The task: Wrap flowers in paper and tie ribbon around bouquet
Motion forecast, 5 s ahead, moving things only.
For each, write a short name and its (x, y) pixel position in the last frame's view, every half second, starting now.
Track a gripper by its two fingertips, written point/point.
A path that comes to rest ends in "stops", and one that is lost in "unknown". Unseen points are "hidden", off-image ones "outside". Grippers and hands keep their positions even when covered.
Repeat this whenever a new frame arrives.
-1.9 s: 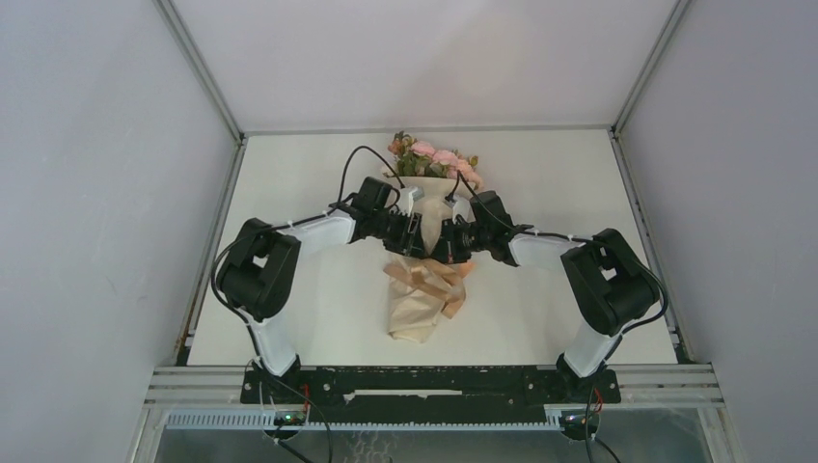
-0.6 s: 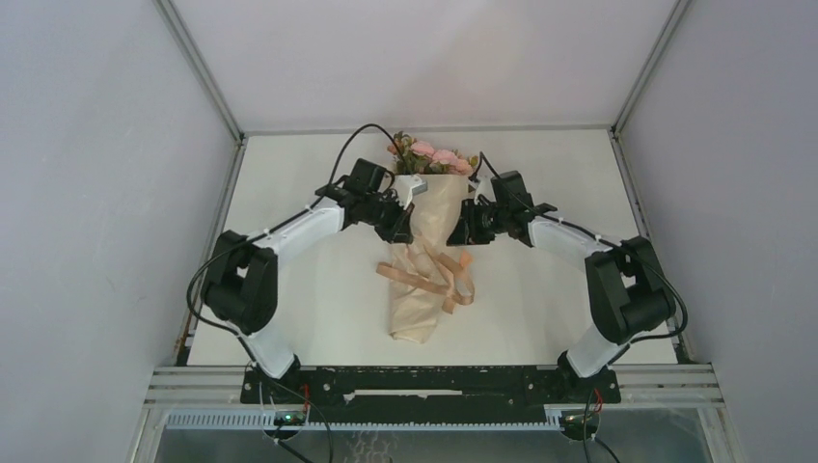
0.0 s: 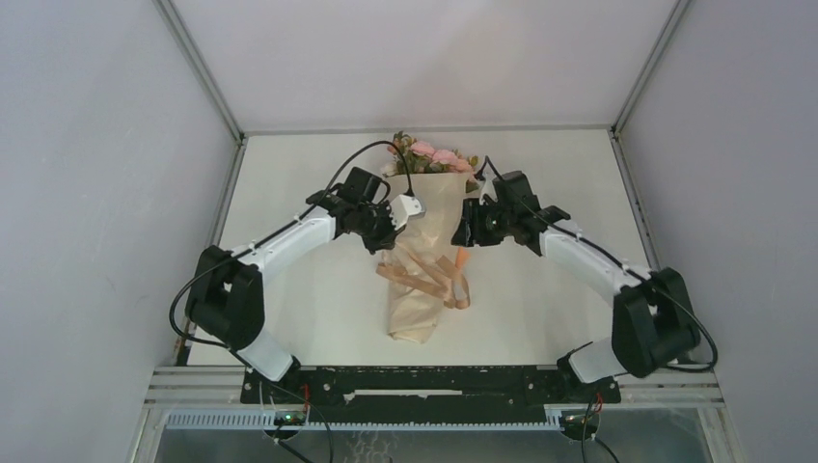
peach satin ribbon: (429, 275) (429, 284) (431, 290) (431, 289) (433, 290) (434, 292) (431, 290) (427, 285) (430, 272) stops
robot's left gripper: (394, 247)/(394, 247) (400, 257)/(400, 257) (419, 262)/(419, 262) (418, 262)/(418, 262) (418, 262)/(418, 262) (418, 262)/(418, 262) (417, 262)/(417, 262) (418, 263)/(418, 263) (418, 258)/(418, 258) (415, 245)/(415, 245) (411, 223)/(411, 223)
robot's right gripper: (452, 243)/(465, 241) (459, 298)/(476, 297) (460, 294)/(477, 293) (456, 323)/(472, 321) (455, 333)/(469, 328) (451, 336)/(462, 327) (453, 326)/(453, 326) (457, 293)/(457, 293) (445, 241)/(445, 241) (446, 254)/(446, 254) (435, 271)/(435, 271)

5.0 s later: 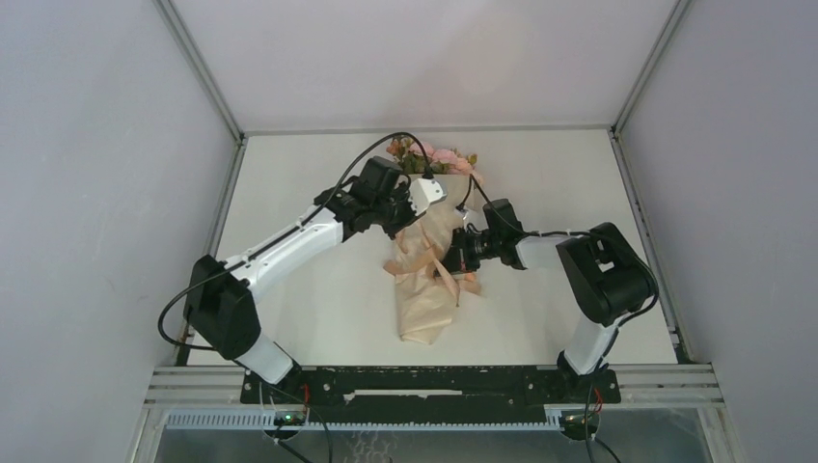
robot's left gripper: (411, 222)/(411, 222) (416, 227)/(416, 227) (414, 235)/(414, 235) (415, 234)/(415, 234) (415, 234)/(415, 234) (415, 235)/(415, 235) (415, 235)/(415, 235) (408, 235)/(408, 235) (352, 248)/(352, 248) (345, 256)/(345, 256) (353, 259)/(353, 259)
robot's right gripper: (434, 273)/(434, 273) (438, 275)/(439, 275) (458, 249)/(460, 249) (432, 277)/(437, 274) (428, 281)/(436, 279) (426, 289)/(431, 288) (425, 288)/(428, 287) (433, 289)/(433, 289) (499, 280)/(499, 280) (507, 281)/(517, 287) (470, 276)/(499, 272)

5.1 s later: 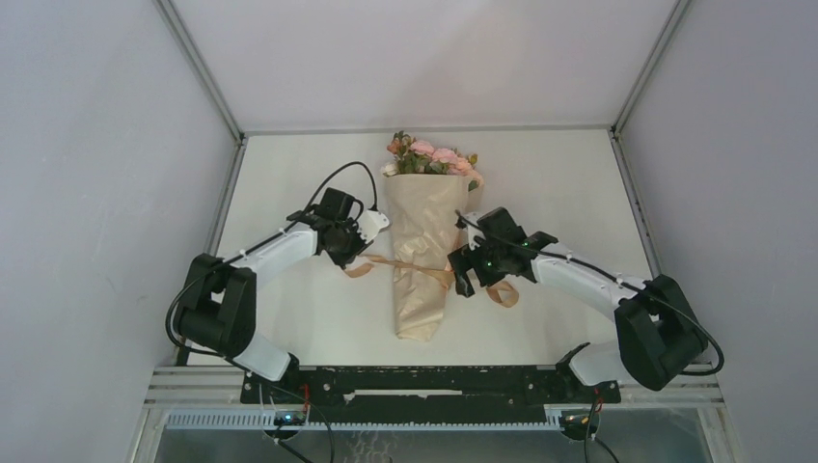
paper-wrapped flower bouquet: (428, 229) (428, 229) (424, 219) (418, 206) (418, 207) (419, 208) (421, 210) (431, 215) stops
peach satin ribbon: (435, 272) (435, 272) (427, 267) (417, 261) (410, 260) (403, 259) (398, 259) (400, 260) (404, 261) (409, 263) (412, 263)
robot's left gripper: (352, 260)/(352, 260) (351, 256)/(351, 256) (301, 256)/(301, 256) (275, 253)/(275, 253) (275, 259)/(275, 259) (310, 249)/(324, 270) (382, 233)/(392, 269) (435, 237)/(437, 270) (448, 252)/(448, 252) (443, 246)/(443, 246) (439, 249)/(439, 249)
robot's right gripper: (461, 289)/(487, 274) (473, 280)/(473, 280) (495, 272)/(495, 272) (506, 270)/(506, 270) (507, 270)/(507, 270) (453, 252)/(453, 252) (428, 245)/(428, 245) (426, 255)/(426, 255) (429, 265)/(430, 264) (461, 270)/(461, 270) (441, 270)/(443, 270)

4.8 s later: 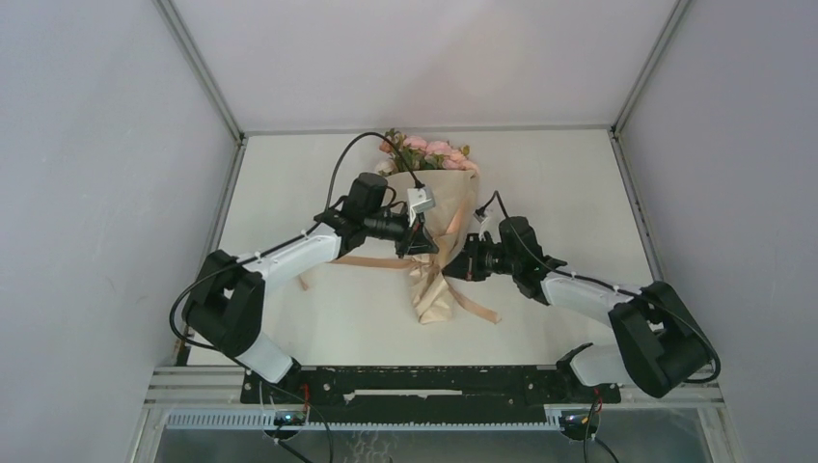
peach satin ribbon: (413, 263) (411, 263) (410, 263) (412, 265) (406, 266) (401, 267) (396, 269) (396, 269) (396, 269) (399, 267) (403, 266)
robot's left gripper: (439, 250)/(439, 250) (437, 248)/(437, 248) (430, 258)/(430, 258) (432, 257)/(432, 257) (432, 240)/(432, 240) (425, 231)/(425, 231) (427, 232)/(427, 232) (426, 231)/(426, 231) (423, 229)/(423, 229) (346, 225)/(356, 257) (299, 250)/(308, 267)
robot's right gripper: (442, 271)/(442, 271) (486, 247)/(494, 246) (447, 245)/(447, 245) (421, 286)/(421, 286) (421, 297)/(421, 297) (418, 299)/(418, 299) (411, 302)/(414, 299) (439, 245)/(454, 233) (418, 248)/(427, 239) (424, 247)/(424, 247) (429, 244)/(429, 244)

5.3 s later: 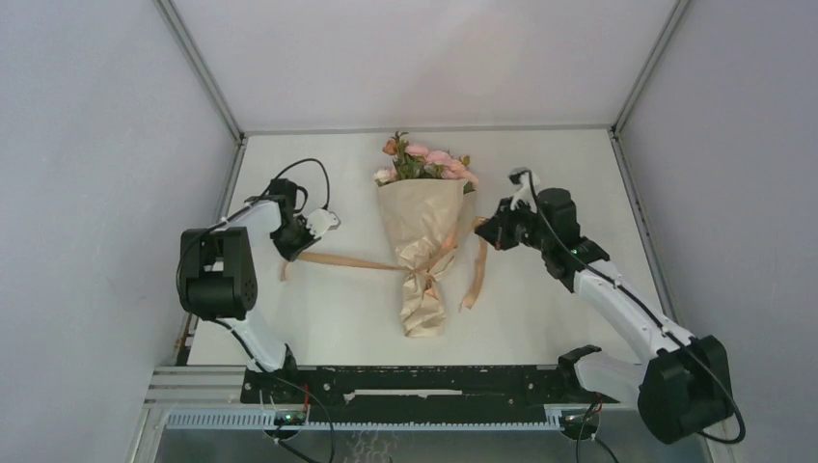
peach satin ribbon: (405, 265) (410, 269) (412, 275) (422, 279) (425, 281) (426, 283) (426, 282) (426, 280) (429, 281) (433, 282) (438, 282)
robot's left gripper: (293, 260)/(293, 260) (282, 269)/(282, 269) (297, 244)/(297, 244) (338, 268)/(338, 268) (341, 279)/(341, 279) (342, 276)/(342, 276) (342, 278)/(342, 278) (341, 281)/(341, 281) (328, 260)/(343, 288) (382, 255)/(401, 269) (400, 254)/(410, 262)
robot's right gripper: (476, 230)/(476, 230) (514, 276)/(514, 276) (475, 281)/(492, 282) (418, 302)/(434, 268) (392, 265)/(397, 255) (387, 280)/(390, 268) (385, 276)/(389, 261) (383, 261)/(383, 261) (394, 263)/(394, 263) (401, 259)/(401, 259) (402, 255)/(402, 255)

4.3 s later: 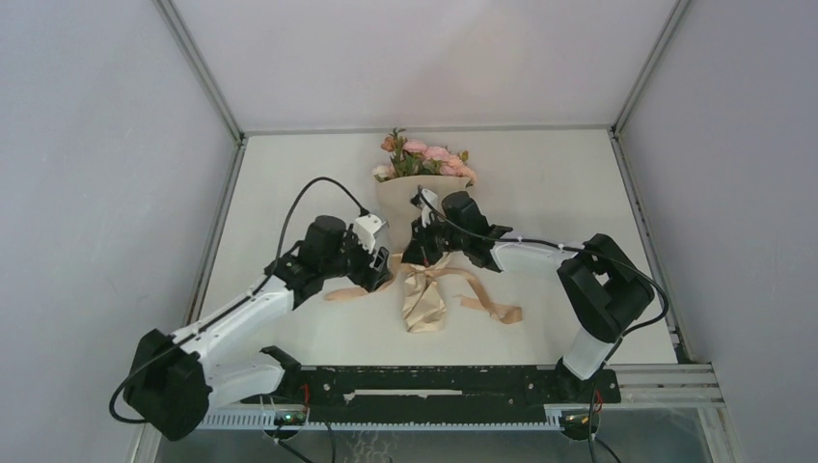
peach satin ribbon: (432, 283) (436, 282) (440, 282) (442, 281) (444, 281) (444, 281) (444, 281) (444, 277) (429, 261) (410, 253) (401, 257)
robot's left gripper: (375, 259)/(392, 275) (396, 257)/(407, 265) (411, 254)/(422, 263) (415, 260)/(415, 260) (418, 261)/(418, 261) (419, 260)/(419, 260) (420, 260)/(420, 260) stops
robot's right gripper: (400, 260)/(400, 260) (401, 259)/(401, 259) (403, 256)/(403, 256) (405, 254)/(405, 254) (414, 255)/(426, 252) (482, 310)/(500, 310) (512, 294)/(528, 300) (516, 307)/(516, 307) (471, 194)/(471, 194) (383, 189)/(383, 189) (398, 217)/(411, 209)

